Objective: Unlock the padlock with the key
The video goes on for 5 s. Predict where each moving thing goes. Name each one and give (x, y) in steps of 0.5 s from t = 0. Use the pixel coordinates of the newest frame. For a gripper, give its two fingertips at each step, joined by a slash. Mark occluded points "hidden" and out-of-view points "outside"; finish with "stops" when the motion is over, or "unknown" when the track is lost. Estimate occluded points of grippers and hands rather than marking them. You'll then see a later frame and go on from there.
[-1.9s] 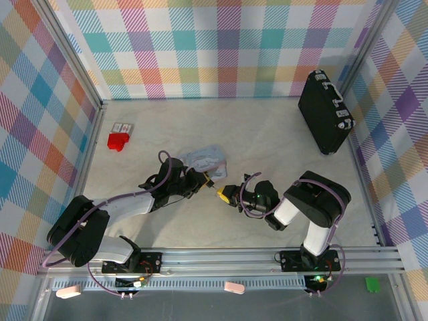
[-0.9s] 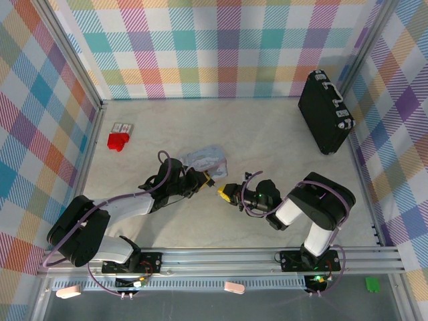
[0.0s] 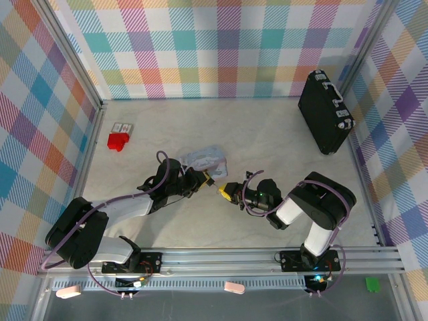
small black padlock: (209, 181) (209, 181) (209, 179) (209, 178) (209, 178) (208, 177) (208, 175) (208, 172) (208, 171) stops
small silver key on ring: (217, 188) (217, 187) (217, 186) (217, 185) (217, 184) (216, 183) (216, 182) (215, 179) (216, 177) (216, 175) (217, 174)
robot's left gripper: (207, 178)/(207, 178) (207, 177)/(207, 177) (207, 177)/(207, 177) (207, 177)/(207, 176) (207, 175)/(207, 175) (207, 175)/(207, 174) (206, 173)/(207, 173) (206, 171)/(206, 171) stops
robot's right gripper: (221, 187)/(221, 187) (220, 187)/(220, 187) (220, 186)/(220, 186) (220, 186)/(220, 186) (219, 183)/(219, 183) (219, 182)/(219, 182) (218, 181)/(218, 181) (218, 177)/(218, 178) (218, 176)/(218, 176) (219, 173)/(219, 173) (219, 171)/(219, 172)

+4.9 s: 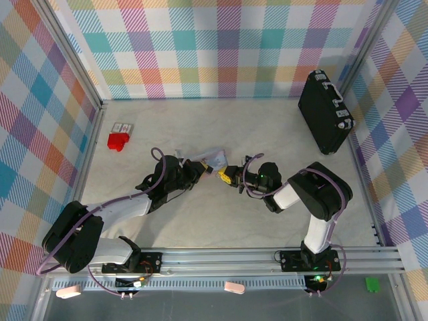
light blue tin box: (202, 165) (202, 165) (203, 164) (204, 163) (205, 162) (207, 163) (208, 168) stops
small black padlock: (209, 169) (209, 168) (209, 170) (210, 171) (210, 172) (212, 176) (211, 187) (210, 190) stops
small silver key on ring: (217, 174) (216, 173) (215, 175) (215, 177) (215, 177) (216, 182) (216, 193) (215, 196) stops
robot's left gripper: (207, 169)/(207, 168) (207, 168)/(207, 167) (207, 168)/(207, 167) (208, 170)/(209, 170) (209, 170)/(209, 170) (210, 174)/(210, 174) (210, 186)/(210, 185) stops
robot's right gripper: (219, 171)/(219, 172) (219, 171)/(219, 171) (219, 171)/(219, 171) (216, 174)/(216, 175) (216, 174)/(216, 175) (215, 178)/(215, 181) (219, 184)/(224, 187) (232, 191)/(240, 186) (221, 206)/(228, 199) (213, 203)/(218, 197) (213, 202)/(218, 196)

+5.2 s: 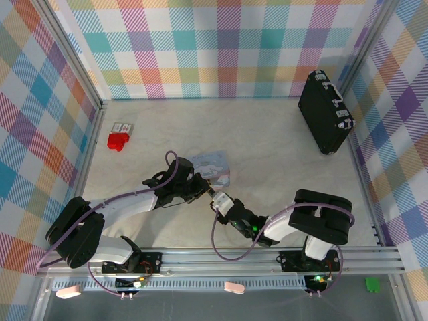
robot's left gripper: (209, 188)/(209, 188) (209, 189)/(209, 188) (209, 189)/(209, 188) (210, 188)/(210, 187) (210, 189)/(210, 189) (210, 192)/(210, 191) (210, 192)/(210, 191) (208, 192)/(209, 191) (207, 193)/(210, 192) (199, 190)/(208, 186) (163, 176)/(180, 170)
robot's right gripper: (213, 200)/(217, 195) (214, 197)/(217, 194) (214, 196)/(215, 195) (215, 195)/(216, 194) (216, 196)/(216, 196) (215, 199)/(215, 199) (215, 199)/(217, 198) (214, 198)/(214, 198) (214, 201)/(215, 201) (219, 204)/(219, 204) (221, 199)/(229, 198)

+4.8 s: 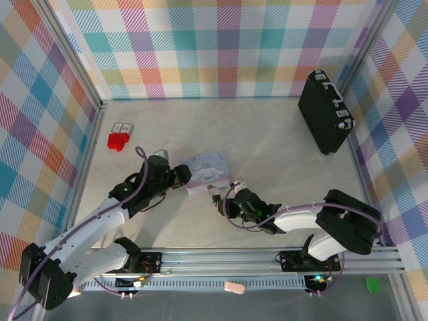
small black padlock: (215, 195) (214, 195) (214, 193) (215, 192) (215, 191) (216, 190) (218, 189) (218, 189) (220, 189) (223, 187) (224, 187)
robot's left gripper: (172, 176)/(187, 171) (166, 180)/(184, 175) (174, 180)/(190, 175) (175, 181)/(191, 175) (177, 180)/(192, 174) (177, 183)/(191, 174) (179, 186)/(193, 177) stops
robot's right gripper: (219, 203)/(226, 202) (218, 195)/(228, 194) (213, 197)/(223, 196) (214, 196)/(221, 195) (214, 196)/(216, 196) (215, 194)/(217, 194) (217, 191)/(219, 192) (217, 191)/(219, 192) (218, 187)/(219, 188) (220, 185)/(222, 186) (230, 179)/(232, 180)

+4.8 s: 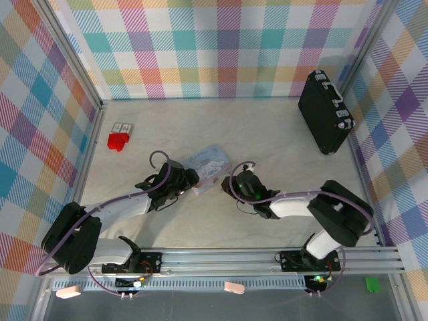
light blue tin box: (207, 169) (209, 162) (212, 155) (211, 147) stops
small black padlock: (224, 187) hidden hidden hidden hidden hidden hidden hidden hidden (259, 181) (259, 181)
robot's left gripper: (179, 187)/(194, 177) (179, 184)/(196, 175) (181, 173)/(198, 165) (178, 156)/(195, 148) (153, 161)/(174, 154) (132, 182)/(155, 175) stops
robot's right gripper: (224, 181)/(226, 182) (240, 179)/(242, 180) (256, 186)/(258, 186) (256, 192)/(258, 192) (256, 191)/(258, 191) (258, 181)/(261, 181) (259, 181)/(262, 181) (260, 184)/(262, 184) (259, 184)/(262, 184) (259, 183)/(264, 183) (263, 171)/(270, 171)

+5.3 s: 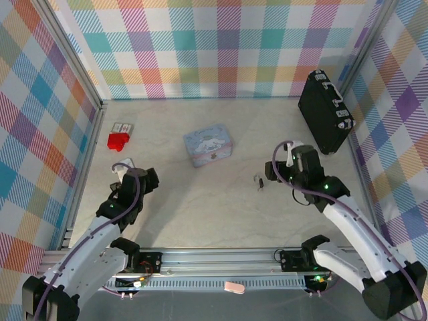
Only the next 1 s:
robot's left gripper: (123, 181)/(147, 171) (116, 170)/(140, 162) (134, 159)/(158, 158)
robot's right gripper: (270, 165)/(289, 164) (286, 163)/(311, 165) (280, 162)/(304, 161)

